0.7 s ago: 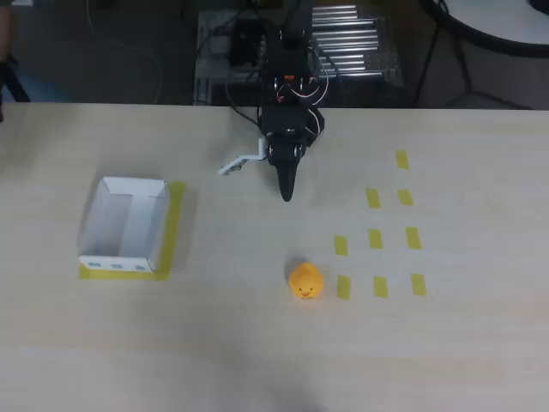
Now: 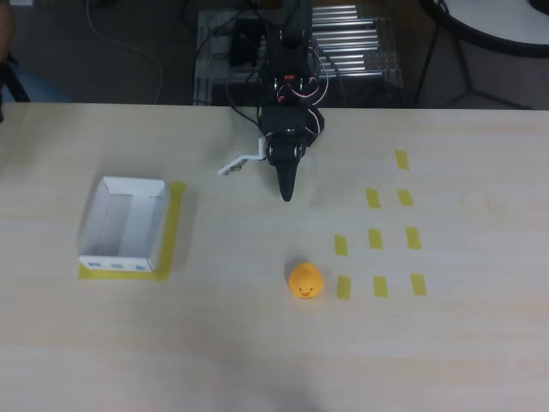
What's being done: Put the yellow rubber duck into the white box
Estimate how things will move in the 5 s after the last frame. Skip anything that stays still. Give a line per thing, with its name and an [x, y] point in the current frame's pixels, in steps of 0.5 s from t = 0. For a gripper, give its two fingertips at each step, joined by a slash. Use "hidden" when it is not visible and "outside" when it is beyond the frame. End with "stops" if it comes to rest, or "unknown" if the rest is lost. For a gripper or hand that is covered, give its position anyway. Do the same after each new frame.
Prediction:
yellow rubber duck: [305, 281] [305, 281] [305, 281] [305, 281] [305, 281] [305, 281] [305, 281] [305, 281] [305, 281] [305, 281] [295, 277]
gripper: [288, 202]/[288, 202] [288, 202]/[288, 202] [288, 202]/[288, 202] [288, 202]/[288, 202] [288, 202]/[288, 202] [288, 202]/[288, 202] [280, 196]/[280, 196] [275, 217]/[293, 239] [291, 241]/[326, 274] [289, 261]/[327, 290] [283, 272]/[301, 287]

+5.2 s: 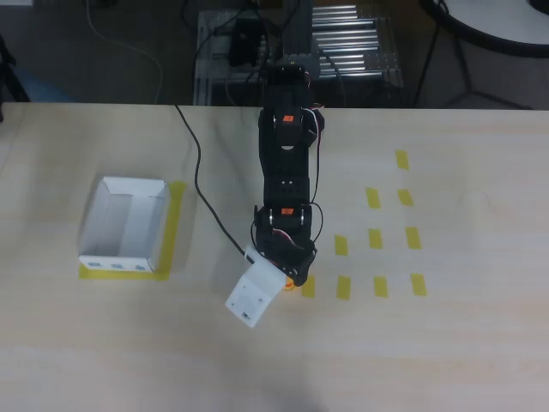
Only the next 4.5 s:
yellow rubber duck: [287, 274] [271, 255] [128, 124] [111, 191] [130, 211] [128, 217] stops
gripper: [284, 275]/[294, 282] [268, 262]/[271, 268] [125, 130]/[121, 127] [108, 191]/[101, 193] [128, 209]/[119, 216] [122, 206]/[105, 221] [238, 148]/[238, 148] [295, 207]/[295, 207] stops

